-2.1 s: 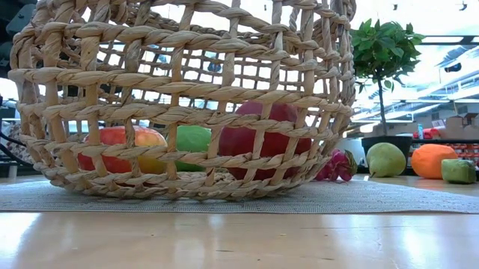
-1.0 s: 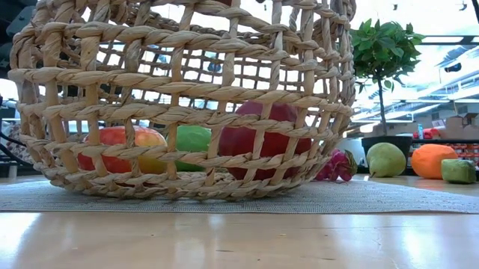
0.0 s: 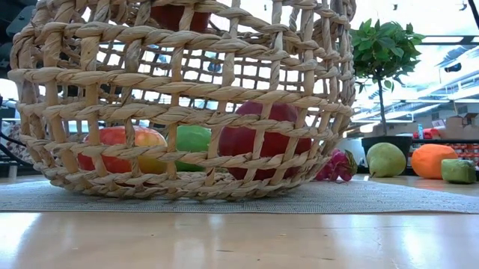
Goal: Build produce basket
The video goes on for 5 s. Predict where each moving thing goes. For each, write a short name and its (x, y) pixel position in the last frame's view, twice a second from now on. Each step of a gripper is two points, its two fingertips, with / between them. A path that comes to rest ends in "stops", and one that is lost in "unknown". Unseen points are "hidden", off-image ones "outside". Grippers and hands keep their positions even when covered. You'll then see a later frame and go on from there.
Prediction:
red and yellow mango: (123, 152) (123, 152) (123, 152) (120, 152) (114, 152) (107, 151) (103, 151) stops
red and yellow mango: (180, 15) (187, 7) (193, 7) (186, 32) (159, 75) (133, 118) (117, 143) stops
black robot gripper: (178, 4)/(187, 13) (192, 1)/(206, 11) (203, 2)/(219, 15) (206, 6)/(223, 24) outside outside outside outside (346, 30)/(344, 39) (366, 55)/(367, 62) (392, 78)/(390, 79)

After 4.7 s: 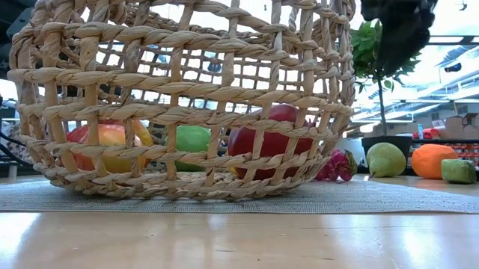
black robot gripper: (380, 72)/(382, 78) (400, 83)/(395, 80) (422, 79)/(418, 68) (439, 67)/(436, 43) outside outside outside (478, 101)/(478, 96) (478, 114)/(478, 109) outside outside

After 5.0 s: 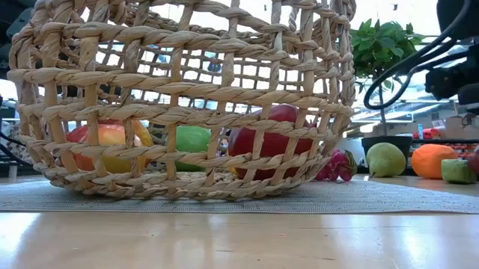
glossy dark red apple: (478, 161) (452, 146) (439, 158) (435, 160) (428, 153) (405, 115) (367, 58) hidden hidden (237, 69) (176, 139)
black robot gripper: outside (439, 128)/(452, 120) (430, 128)/(447, 125) (425, 155)/(439, 150) (419, 154)/(433, 149) (399, 111)/(415, 109) (362, 45)/(376, 49) outside outside outside outside

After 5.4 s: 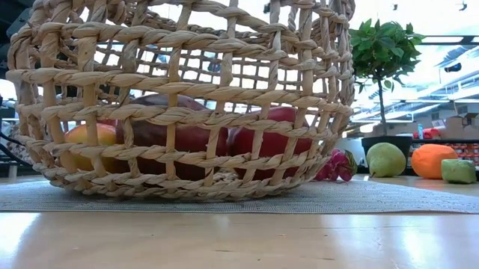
black robot gripper: outside (278, 39)/(296, 41) (275, 116)/(303, 118) (275, 146)/(305, 148) (273, 156)/(305, 158) (275, 158)/(303, 160) (266, 132)/(294, 135) (245, 51)/(273, 57) outside outside outside

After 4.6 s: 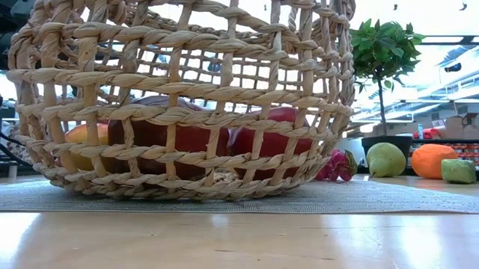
glossy dark red apple: (168, 139) (168, 139) (168, 139) (168, 139) (168, 139) (168, 139) (168, 139) (168, 139) (168, 139) (172, 139) (180, 139)
bright red tomato: hidden hidden hidden hidden hidden hidden hidden hidden (221, 23) (220, 37) hidden

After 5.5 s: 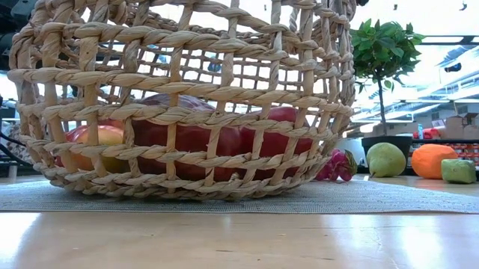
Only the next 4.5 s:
black robot gripper: (329, 11)/(343, 17) (340, 30)/(351, 43) (348, 59)/(361, 76) (353, 74)/(368, 88) (357, 70)/(370, 86) (367, 83)/(374, 102) (355, 112)/(378, 124) (348, 127)/(375, 140) (342, 142)/(372, 155) (337, 155)/(370, 169)

